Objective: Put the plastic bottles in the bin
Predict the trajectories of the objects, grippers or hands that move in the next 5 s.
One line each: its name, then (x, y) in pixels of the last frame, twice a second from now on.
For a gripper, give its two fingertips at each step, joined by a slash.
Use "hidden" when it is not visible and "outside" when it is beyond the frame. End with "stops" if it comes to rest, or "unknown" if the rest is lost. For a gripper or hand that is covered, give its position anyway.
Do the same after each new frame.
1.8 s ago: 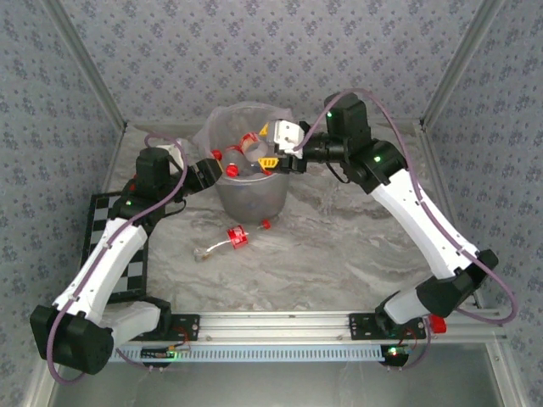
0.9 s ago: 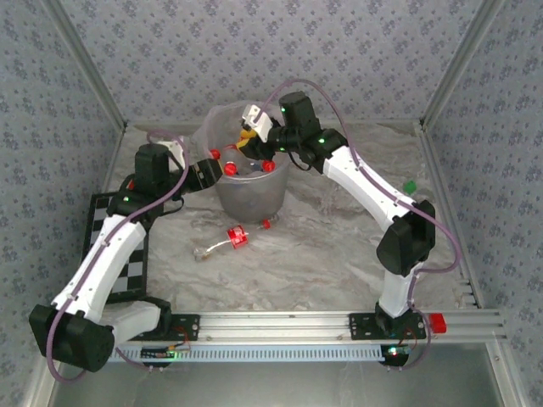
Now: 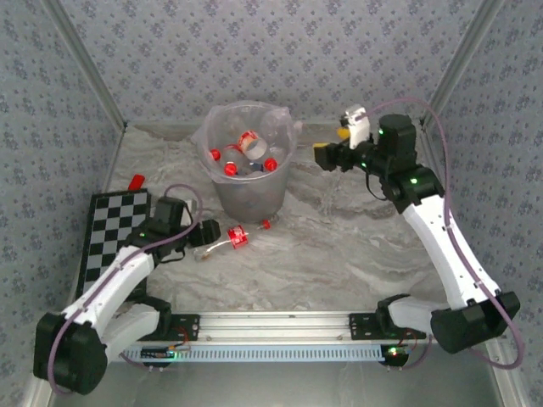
clear cola bottle with red label: (232, 240) (241, 245) (250, 248) (251, 227) (265, 217) (274, 208) (299, 139) (286, 111) (262, 122) (248, 135) (247, 134)
clear bottle with red and orange label: (252, 145) (252, 145) (251, 144) (250, 143) (249, 142) (249, 142) (249, 142) (248, 144) (242, 147) (234, 147) (232, 142)
grey bin with plastic liner: (248, 160) (248, 160) (248, 160) (246, 158) (246, 158) (246, 158) (246, 158) (245, 158) (240, 159) (235, 160) (235, 160)
robot's left gripper: (195, 235)/(216, 230) (218, 253)/(238, 251) (236, 256)/(252, 260) (235, 246)/(247, 250) (255, 232)/(263, 238) (263, 220)/(274, 230) (223, 179)/(249, 190) (184, 167)/(208, 160) (192, 164)/(215, 157) (193, 164)/(215, 156) (186, 158)/(210, 152)
robot's right gripper: (314, 146)/(337, 133) (335, 148)/(358, 142) (337, 150)/(359, 145) (328, 163)/(343, 159) (288, 184)/(298, 179) (285, 179)/(288, 177) (336, 114)/(342, 110) (296, 96)/(302, 90) (279, 113)/(286, 107) (266, 139)/(272, 133) (265, 160)/(283, 141)

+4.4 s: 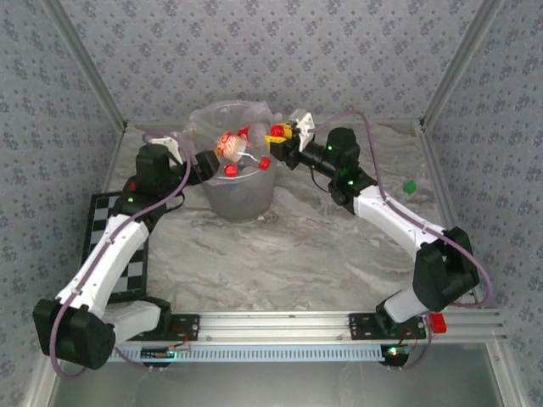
clear cola bottle with red label: (248, 136) (247, 134) (250, 131) (256, 124) (257, 118) (255, 122) (253, 126) stops
clear bottle with red and orange label: (234, 148) (233, 143) (235, 141) stops
robot's left gripper: (193, 164)/(215, 157) (188, 159)/(212, 152) (183, 117)/(207, 113) (216, 143)/(232, 141) (213, 139)/(232, 136) (180, 125)/(203, 120) (190, 131)/(211, 126) (192, 130)/(210, 127) (145, 153)/(179, 148) (141, 219)/(170, 207) (154, 196)/(184, 192)
robot's right gripper: (266, 138)/(272, 132) (263, 159)/(279, 143) (287, 143)/(309, 121) (292, 154)/(314, 137) (292, 145)/(315, 130) (288, 105)/(297, 103) (276, 113)/(283, 112) (297, 107)/(312, 104) (346, 159)/(365, 158) (354, 198)/(383, 199) (357, 203)/(386, 203)

